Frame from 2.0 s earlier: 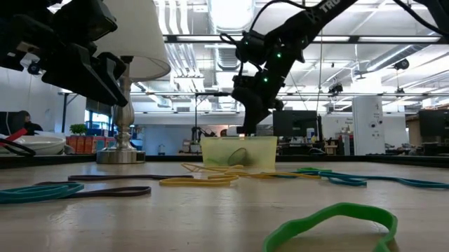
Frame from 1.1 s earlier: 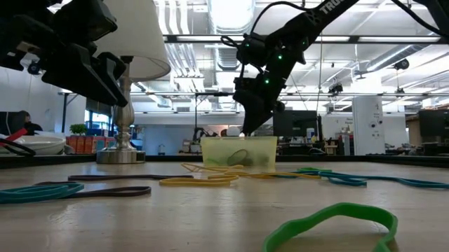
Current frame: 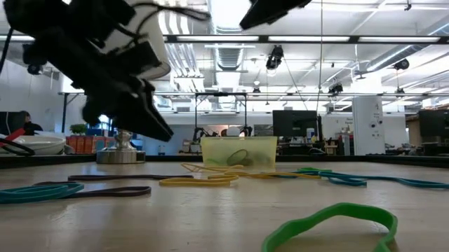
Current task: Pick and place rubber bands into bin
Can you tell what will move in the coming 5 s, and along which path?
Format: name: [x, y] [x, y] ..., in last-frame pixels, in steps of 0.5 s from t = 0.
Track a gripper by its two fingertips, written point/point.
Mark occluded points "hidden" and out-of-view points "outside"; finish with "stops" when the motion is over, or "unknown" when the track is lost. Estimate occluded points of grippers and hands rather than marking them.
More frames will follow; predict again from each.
yellow rubber band: [213, 168] [213, 168] [213, 168] [213, 168] [213, 168] [215, 169] [216, 160] [216, 150] [204, 128] [213, 114] [222, 100]
robot's left gripper: [171, 135]/[170, 138] [177, 154]/[179, 155] [184, 153]/[186, 153] [188, 151]/[190, 152] [191, 167]/[192, 170] [189, 169]/[190, 171] [186, 168]/[186, 168] [194, 123]/[194, 123] [198, 91]/[198, 91] [214, 60]/[214, 60] [227, 56]/[227, 56]
robot's right gripper: [248, 23]/[243, 27] outside outside outside outside outside outside outside stops

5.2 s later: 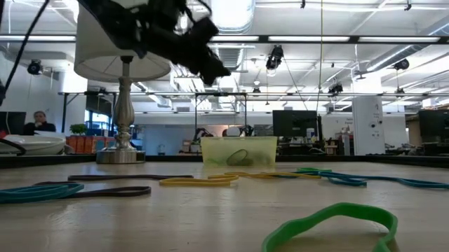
yellow rubber band: [225, 94] [230, 116] [234, 136] [234, 147] [234, 151] [234, 155] stops
robot's left gripper: [229, 74]/[229, 74] [235, 115]/[235, 115] [231, 122]/[231, 122] [225, 121]/[227, 123] [197, 98]/[194, 99] [151, 78]/[142, 77] [152, 73]/[143, 71] stops
robot's right gripper: outside outside outside outside [312, 38]/[308, 38] [308, 119]/[307, 118] [318, 156]/[318, 155] [310, 156]/[311, 155] [311, 162]/[316, 161] [316, 180]/[323, 178] [321, 181]/[321, 181]

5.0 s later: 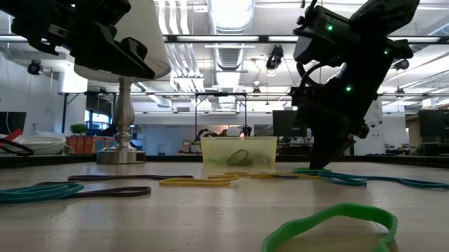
green rubber band: [312, 171] [299, 152] [286, 134] [275, 126] [266, 125] [257, 124] [253, 135] [251, 149] [250, 157] stops
robot's left gripper: [152, 75]/[143, 73] [152, 75]/[143, 73] [152, 75]/[143, 73] [151, 77]/[142, 75] [151, 77]/[142, 75] [151, 77]/[142, 75] [151, 77]/[142, 75] [150, 79]/[141, 77] [136, 129]/[127, 129] [119, 173]/[110, 173] [116, 175]/[107, 174]
robot's right gripper: [321, 181]/[321, 181] [306, 165]/[306, 165] [283, 136]/[283, 136] [262, 100]/[262, 100] [252, 105]/[252, 105] [251, 116]/[251, 116] [253, 122]/[253, 122] [249, 126]/[253, 125] [233, 99]/[236, 99] [241, 91]/[240, 91] [244, 87]/[243, 88]

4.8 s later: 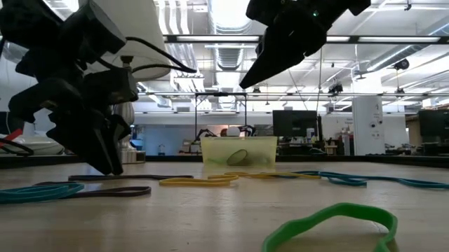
dark brown rubber band: [130, 177] [130, 177] [130, 177] [130, 177] [132, 177] [137, 176] [138, 176] [138, 176] [140, 172] [142, 168] [150, 157]
robot's left gripper: [117, 174]/[109, 174] [112, 176]/[102, 175] [107, 178]/[97, 179] [104, 204]/[93, 208] [101, 203]/[98, 205] [123, 188]/[123, 188] [120, 191]/[118, 193] [113, 195]/[109, 199] [107, 199]/[107, 200] [132, 171]/[132, 171] [145, 133]/[145, 133]
robot's right gripper: [243, 87]/[242, 87] [247, 91]/[246, 92] [248, 93]/[247, 94] [248, 93]/[247, 94] [250, 96]/[249, 96] [250, 96]/[249, 96] [250, 96]/[249, 96] [250, 96]/[249, 96] [250, 96]/[249, 96] [250, 96]/[249, 96] [265, 97]/[265, 97]

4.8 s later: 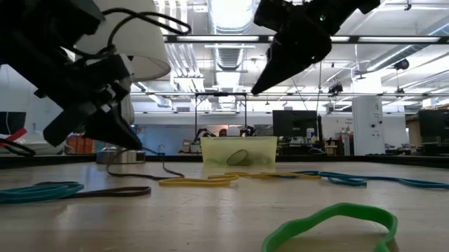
dark brown rubber band: [144, 165] [159, 144] [199, 112] [220, 91] [227, 118] [230, 138] [230, 151] [230, 155] stops
robot's left gripper: [139, 147]/[139, 147] [158, 111]/[158, 111] [195, 79]/[195, 79] [212, 69]/[212, 69] [225, 92]/[225, 92] [232, 120]/[232, 120] [228, 125]/[228, 125] [220, 122]/[222, 125] [184, 108]/[185, 110] [159, 81]/[157, 81] [160, 80]/[158, 80]
robot's right gripper: [253, 93]/[253, 94] [274, 91]/[274, 90] [278, 84]/[277, 83] [278, 84]/[277, 83] [277, 83]/[276, 82] [277, 83]/[277, 83] [277, 83]/[277, 83] [284, 95]/[284, 94] [295, 117]/[293, 117] [299, 146]/[296, 145] [286, 151]/[284, 150]

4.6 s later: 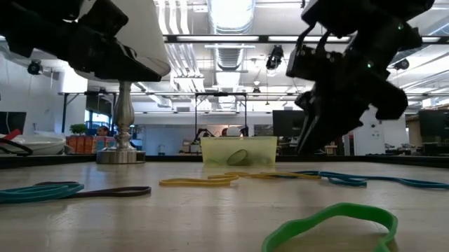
teal rubber band: [319, 178] [319, 178] [319, 178] [319, 178] [319, 178] [319, 178] [316, 176] [300, 165] [275, 132] [249, 85] [247, 91]
robot's right gripper: [301, 155]/[298, 154] [282, 150]/[280, 149] [272, 159]/[270, 158] [265, 164]/[262, 162] [266, 173]/[264, 172] [270, 178]/[268, 176] [272, 179]/[271, 179] [256, 151]/[256, 151] [253, 92]/[253, 92] [239, 43]/[239, 43] [243, 66]/[243, 66]

